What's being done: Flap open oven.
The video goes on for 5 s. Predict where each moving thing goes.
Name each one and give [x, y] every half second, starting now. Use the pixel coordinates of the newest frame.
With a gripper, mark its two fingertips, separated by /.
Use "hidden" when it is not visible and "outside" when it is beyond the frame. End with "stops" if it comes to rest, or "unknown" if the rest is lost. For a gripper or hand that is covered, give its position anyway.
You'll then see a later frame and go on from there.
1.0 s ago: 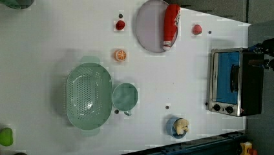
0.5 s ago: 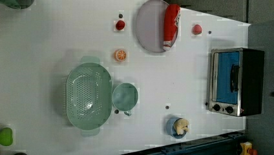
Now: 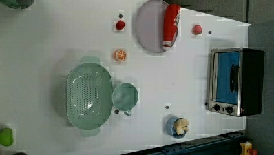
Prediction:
blue oven door with black handle: [227, 77] [227, 77] [227, 77] [227, 77] [227, 77] [227, 77] [227, 77] [227, 77] [226, 77] [219, 77] [205, 77]
robot gripper: outside [254, 99]/[258, 101] [256, 88]/[259, 90] [249, 86]/[253, 88] [244, 84]/[247, 85] [240, 82]/[243, 83] [236, 80]/[239, 81] [234, 79]/[237, 80] [232, 79]/[235, 80] [216, 77]/[220, 77] [195, 79]/[200, 77]

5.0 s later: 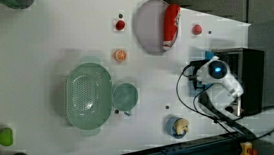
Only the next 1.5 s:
robot gripper: [195, 79]/[200, 77] [192, 80]/[197, 77] [192, 75]/[199, 67] [193, 71]/[201, 59]

